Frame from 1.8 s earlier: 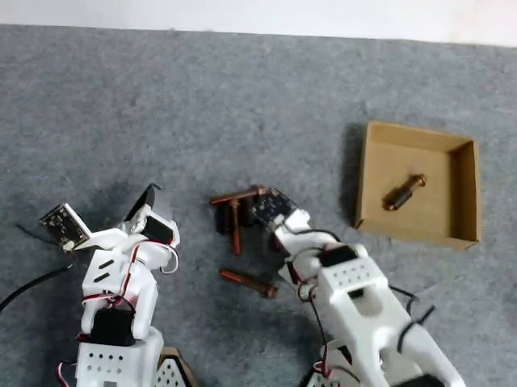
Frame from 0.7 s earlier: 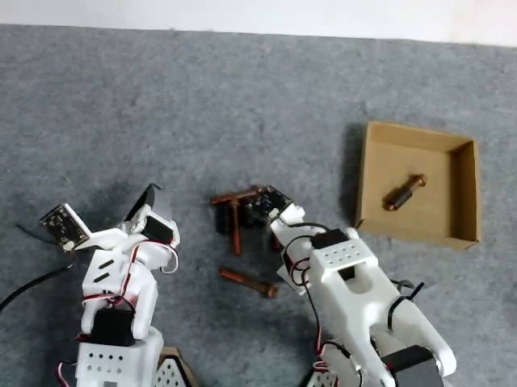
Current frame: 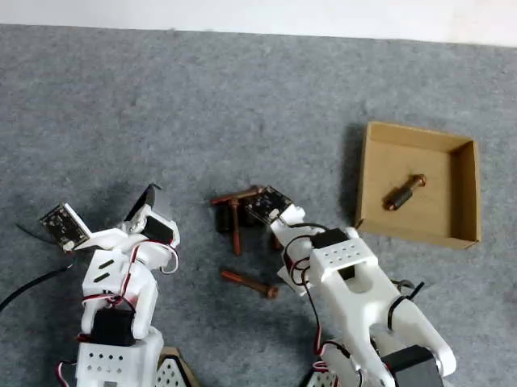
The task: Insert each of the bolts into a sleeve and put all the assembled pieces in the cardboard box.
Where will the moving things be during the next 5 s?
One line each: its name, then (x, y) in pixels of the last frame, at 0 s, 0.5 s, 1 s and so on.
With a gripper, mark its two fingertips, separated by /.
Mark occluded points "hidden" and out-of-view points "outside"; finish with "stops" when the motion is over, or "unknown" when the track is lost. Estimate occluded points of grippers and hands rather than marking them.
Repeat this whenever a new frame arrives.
left gripper: (152, 185)/(160, 189) (152, 185)/(160, 189) (152, 185)/(160, 189) (152, 185)/(160, 189) (171, 186)/(179, 190) stops

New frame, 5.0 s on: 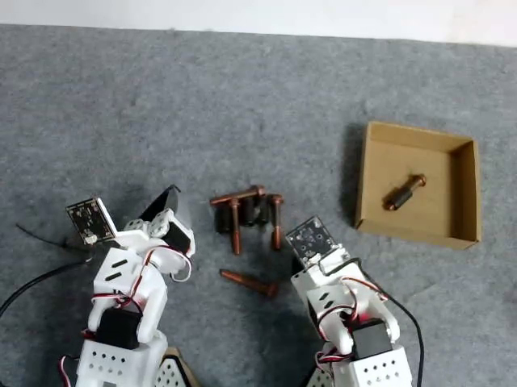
black sleeve: hidden hidden hidden hidden (296, 228) (270, 236) (256, 238) hidden hidden hidden hidden
left gripper: (172, 186)/(179, 190) (172, 186)/(179, 190) (172, 186)/(179, 190) (151, 216)/(159, 218) (142, 233)/(150, 236) (180, 224)/(187, 229) (190, 228)/(197, 233) (174, 234)/(181, 238) (169, 233)/(176, 237) stops
right gripper: (295, 258)/(309, 248) (294, 252)/(308, 243) (293, 250)/(308, 241) (293, 250)/(308, 241) (288, 237)/(305, 229) (258, 235)/(275, 225) (242, 238)/(259, 228) (237, 244)/(252, 232) (243, 246)/(258, 235) stops

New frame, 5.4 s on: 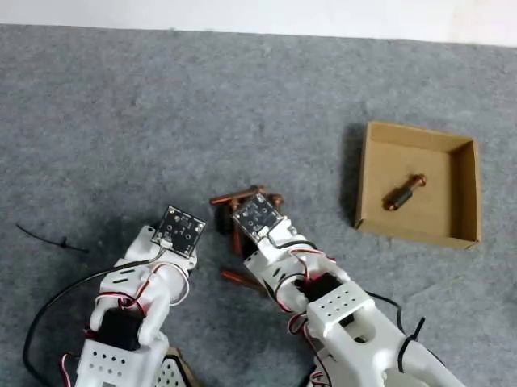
right gripper: (246, 244)/(260, 233) (246, 244)/(260, 233) (246, 244)/(260, 233) (246, 244)/(260, 233) (246, 244)/(260, 233) (246, 244)/(260, 233) (246, 244)/(260, 233) (246, 244)/(260, 233) (249, 241)/(264, 230) (253, 237)/(269, 226) (257, 233)/(273, 223)

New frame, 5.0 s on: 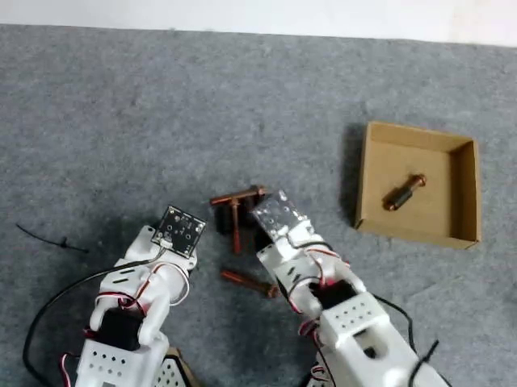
black sleeve: hidden (280, 218) (287, 211) (296, 208) (307, 205) (316, 203) stops
left gripper: (169, 233)/(176, 237) (163, 231)/(170, 235) (135, 228)/(143, 230) (95, 229)/(103, 229) (68, 236)/(75, 233) (49, 245)/(57, 241) (49, 214)/(60, 213) (61, 129)/(81, 135) (193, 177)/(213, 189) (222, 203)/(242, 218) (223, 208)/(244, 222)
right gripper: (257, 233)/(273, 223) (267, 219)/(285, 208) (275, 211)/(293, 201) (284, 208)/(303, 199) (296, 204)/(316, 197) (304, 201)/(324, 195) stops

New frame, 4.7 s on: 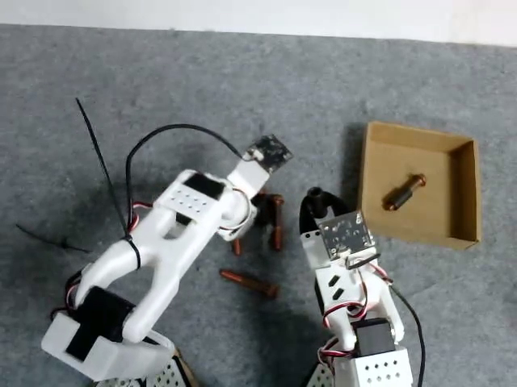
black sleeve: (317, 202) (317, 202) (317, 202) (317, 202) (317, 202) (317, 202) (317, 202) (317, 202) (314, 204) (295, 214) (276, 223)
black sleeve: hidden hidden hidden (213, 235) (215, 244) (217, 252) (216, 253) (211, 253) stops
copper bolt: (235, 227) (232, 230) (228, 232) (225, 235) (227, 242) (227, 243) (227, 243) (228, 243) (226, 237) (211, 207) (196, 177)
left gripper: (225, 206)/(245, 222) (221, 210)/(243, 223) (218, 213)/(241, 223) (215, 217)/(239, 224) (215, 225)/(241, 230) (219, 233)/(240, 236) (222, 235)/(238, 237) (224, 238)/(236, 239) (222, 234)/(232, 235) (207, 204)/(218, 202) (192, 174)/(204, 170)
right gripper: (306, 201)/(326, 195) (306, 201)/(326, 195) (306, 201)/(326, 195) (306, 201)/(326, 195) (306, 201)/(326, 195) (306, 201)/(326, 195) (306, 201)/(326, 195) (306, 201)/(326, 195) (302, 203)/(322, 197) (283, 213)/(302, 204) (264, 224)/(282, 212)

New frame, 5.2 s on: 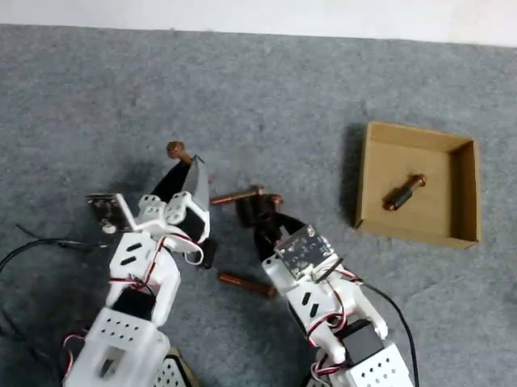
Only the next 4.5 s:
black sleeve: (269, 227) (261, 227) (252, 228) (252, 228) (252, 229) (253, 230) (255, 229) (258, 228) (267, 223) (276, 218)
copper bolt: (190, 164) (204, 175) (219, 185) (217, 195) (217, 187) (231, 196) (239, 205) (246, 214) (261, 215) (275, 216)
left gripper: (186, 162)/(198, 157) (200, 173)/(212, 168) (214, 185)/(227, 180) (211, 194)/(225, 190) (211, 185)/(225, 181) (225, 195)/(239, 192) (233, 204)/(246, 201) (240, 212)/(252, 210) (212, 200)/(233, 189) (183, 188)/(213, 169)
right gripper: (257, 228)/(274, 215) (248, 229)/(265, 216) (240, 229)/(257, 216) (240, 229)/(257, 216) (241, 230)/(257, 217) (242, 231)/(258, 217) (244, 231)/(261, 216) (247, 231)/(263, 216) (256, 226)/(272, 211) (265, 221)/(282, 205)

